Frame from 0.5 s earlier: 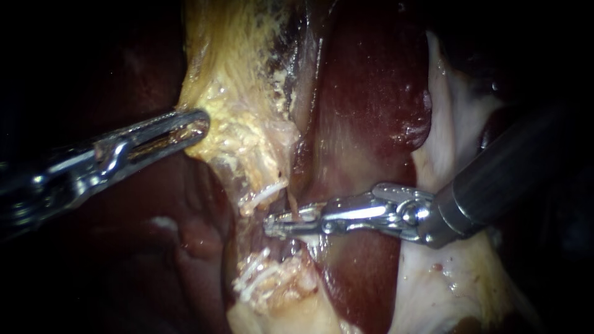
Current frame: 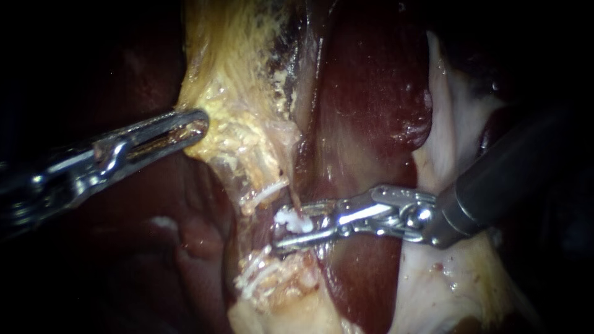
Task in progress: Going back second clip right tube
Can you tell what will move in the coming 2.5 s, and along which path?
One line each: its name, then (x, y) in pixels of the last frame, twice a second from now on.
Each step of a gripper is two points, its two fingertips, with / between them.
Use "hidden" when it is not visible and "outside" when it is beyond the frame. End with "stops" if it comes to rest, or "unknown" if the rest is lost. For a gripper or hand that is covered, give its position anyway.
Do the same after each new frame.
yellowish gallbladder: (249, 91) (248, 90) (246, 90) (247, 90) (256, 91) (266, 90)
left gripper: (207, 119)/(203, 133) (206, 118)/(202, 133) (204, 117)/(200, 132) (205, 118)/(202, 132) (221, 117)/(217, 131) (241, 115)/(239, 129)
right gripper: (285, 209)/(275, 248) (307, 198)/(293, 238) (333, 189)/(325, 236) (368, 148)/(374, 205) (369, 148)/(375, 209) (358, 156)/(365, 217)

